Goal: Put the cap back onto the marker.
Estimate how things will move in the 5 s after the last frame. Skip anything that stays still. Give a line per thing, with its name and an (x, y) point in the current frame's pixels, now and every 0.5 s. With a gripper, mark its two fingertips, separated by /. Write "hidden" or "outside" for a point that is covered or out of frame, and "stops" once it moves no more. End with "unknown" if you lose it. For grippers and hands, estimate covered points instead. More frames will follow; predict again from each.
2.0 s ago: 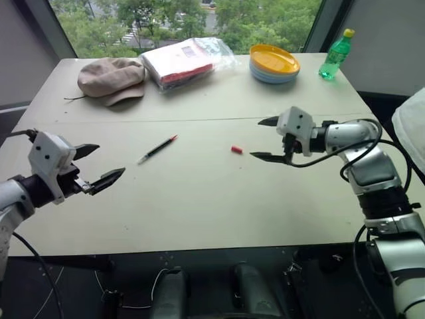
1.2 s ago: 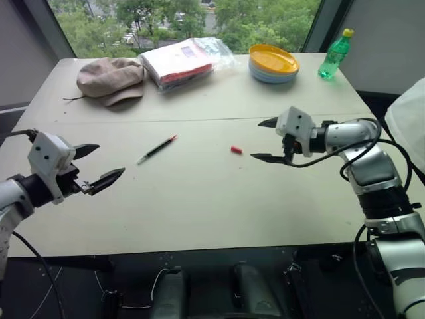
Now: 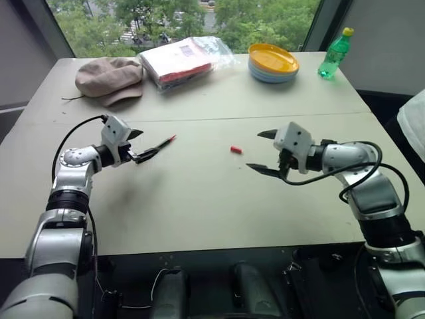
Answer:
black marker with red tip: (157, 150) (157, 150) (158, 150) (157, 150) (155, 149) (151, 157) (151, 157) (151, 157) (165, 158) (170, 159) (171, 161)
red marker cap: (236, 150) (236, 150) (236, 150) (236, 150) (236, 150) (236, 150) (232, 150) (231, 150) (226, 146) (218, 151) (213, 154)
left gripper: (143, 132)/(160, 149) (149, 140)/(165, 156) (157, 148)/(161, 152) (156, 148)/(160, 152) (154, 148)/(157, 152) (152, 156)/(155, 160) (151, 156)/(154, 160) (151, 156)/(155, 160) (165, 157)/(167, 161) (170, 157)/(172, 162) (171, 159)/(173, 164)
right gripper: (257, 134)/(246, 163) (258, 132)/(245, 161) (258, 132)/(246, 161) (253, 131)/(241, 157) (246, 131)/(235, 153) (238, 138)/(227, 158) (238, 140)/(226, 158) (230, 148)/(228, 152) (224, 143)/(223, 148) (214, 149)/(214, 154) (210, 152)/(210, 158)

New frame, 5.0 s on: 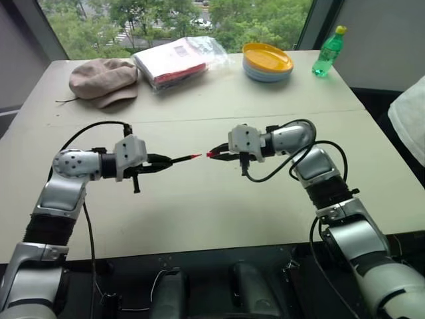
black marker with red tip: (171, 161) (173, 161) (173, 161) (175, 163) (177, 163) (176, 166) (175, 167) (173, 165) (173, 167) (147, 174) (92, 176)
red marker cap: (213, 154) (211, 156) (211, 156) (208, 157) (205, 158) (203, 161) (202, 163) (199, 161) (199, 162) (170, 163) (106, 157)
left gripper: (171, 159)/(173, 164) (173, 159)/(175, 164) (173, 159)/(175, 164) (175, 160)/(176, 165) (177, 161)/(177, 166) (176, 164)/(176, 169) (175, 165)/(176, 170) (173, 163)/(173, 168) (173, 165)/(175, 169) (146, 173)/(148, 177) (91, 177)/(96, 180)
right gripper: (210, 152)/(210, 158) (208, 153)/(208, 159) (208, 153)/(208, 159) (206, 154)/(206, 160) (203, 155)/(203, 161) (201, 159)/(201, 165) (199, 160)/(200, 166) (196, 159)/(197, 165) (193, 159)/(193, 168) (189, 141)/(194, 171) (200, 123)/(201, 155)

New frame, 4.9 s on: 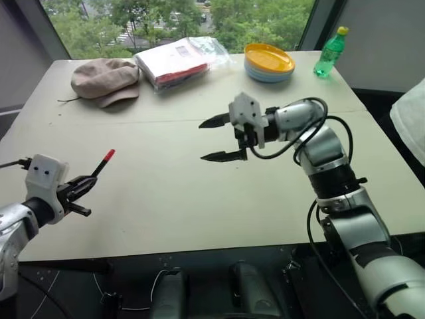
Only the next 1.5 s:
black marker with red tip: (94, 175) (83, 183) (84, 180) (111, 187)
red marker cap: (110, 155) (94, 163) (93, 160) (120, 165)
left gripper: (94, 175)/(98, 179) (83, 184)/(87, 186) (84, 181)/(88, 182) (77, 180)/(101, 181)
right gripper: (199, 127)/(200, 158) (207, 110)/(208, 142) (211, 107)/(210, 138) (211, 106)/(209, 138)

